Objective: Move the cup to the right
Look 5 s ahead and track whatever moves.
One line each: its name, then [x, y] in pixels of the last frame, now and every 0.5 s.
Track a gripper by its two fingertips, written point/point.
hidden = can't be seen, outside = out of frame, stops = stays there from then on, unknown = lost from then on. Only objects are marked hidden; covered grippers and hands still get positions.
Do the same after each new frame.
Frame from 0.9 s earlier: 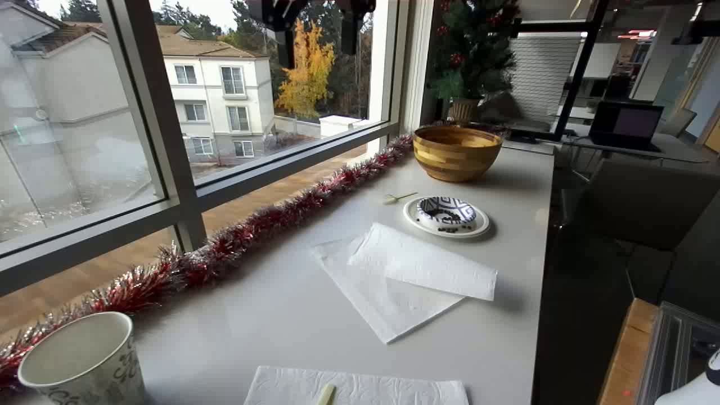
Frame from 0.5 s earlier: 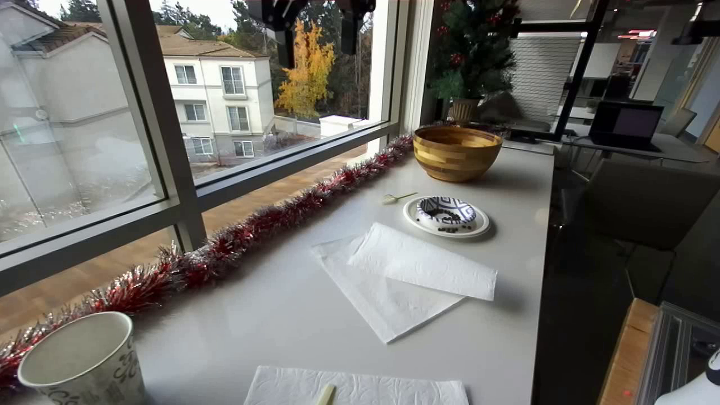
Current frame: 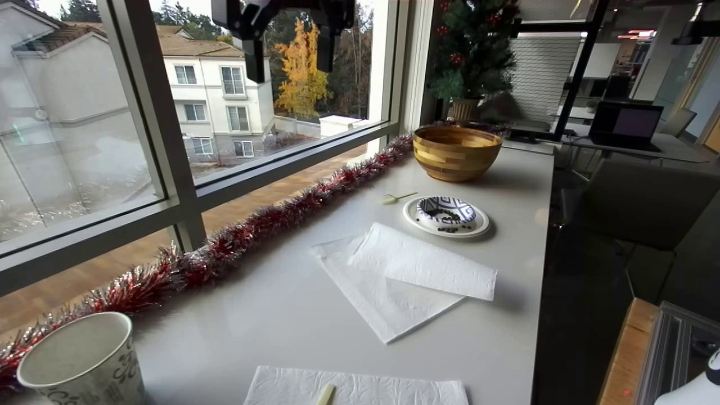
patterned paper cup: [85, 373] [85, 373] [85, 373] [86, 373] [89, 373] [92, 373] [97, 373] [101, 376] [147, 299] [277, 163] [339, 119]
gripper: [320, 72]/[256, 81] [235, 179]/[138, 197] [206, 257]/[111, 276] [195, 319]/[96, 351] [182, 320]/[83, 347] [175, 332]/[117, 348] [159, 342]/[149, 345] [155, 339]/[148, 342] [191, 266]/[187, 267] [307, 132]/[304, 132] [367, 94]/[365, 94]

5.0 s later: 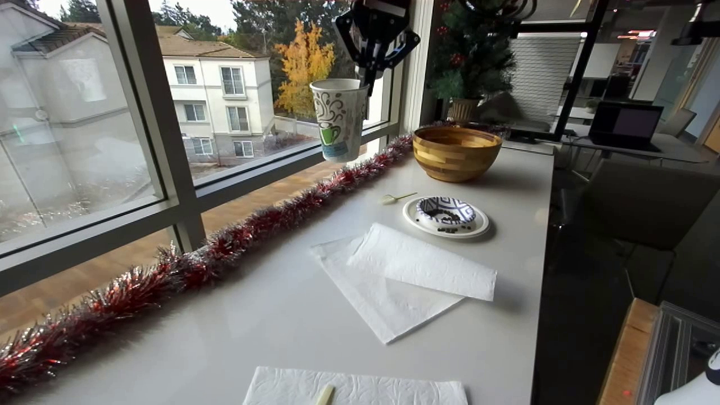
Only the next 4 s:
patterned paper cup: [339, 119] [337, 119] [374, 119] [386, 145] [385, 168] [384, 186] [385, 192] stops
gripper: [367, 94]/[365, 94] [363, 95]/[361, 95] [394, 105]/[393, 104] [406, 133]/[405, 133] [403, 161]/[402, 161] [401, 177]/[400, 176] [403, 183]/[394, 181] [412, 136]/[383, 135] [404, 95]/[361, 96]

